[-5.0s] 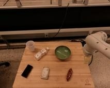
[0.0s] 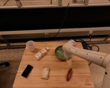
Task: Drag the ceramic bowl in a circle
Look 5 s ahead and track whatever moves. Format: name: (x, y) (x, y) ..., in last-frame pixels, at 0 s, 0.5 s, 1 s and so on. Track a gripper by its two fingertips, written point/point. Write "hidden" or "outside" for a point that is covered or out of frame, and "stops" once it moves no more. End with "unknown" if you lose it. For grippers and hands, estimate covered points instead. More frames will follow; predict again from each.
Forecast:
robot's right gripper: (68, 66)/(64, 57) (69, 66)/(64, 57) (69, 66)/(64, 57) (69, 67)/(64, 57) (69, 67)/(65, 57) (69, 67)/(64, 58) (69, 67)/(65, 58) (69, 68)/(64, 58) (69, 68)/(65, 59) stops

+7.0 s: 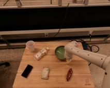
green ceramic bowl: (63, 53) (64, 54) (66, 53) (67, 51) (62, 53) (58, 54) (59, 58) (67, 59) (74, 55) (71, 52) (67, 51)
robot's right gripper: (67, 65)/(64, 59) (66, 61)/(66, 61) (69, 59)/(69, 58) (70, 57)/(70, 57) (64, 57)/(64, 57) (60, 60)/(60, 59) (63, 65)/(62, 64) (71, 66)/(71, 65) (77, 62)/(76, 62) (73, 59)/(73, 58) (69, 58)/(69, 58)

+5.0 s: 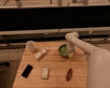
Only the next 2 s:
green ceramic bowl: (67, 51) (62, 52) (52, 56) (50, 59) (59, 61)
robot's right gripper: (69, 58)/(69, 58) (65, 59)/(64, 58) (56, 62)/(56, 62) (54, 65)/(54, 65) (63, 67)/(63, 66)

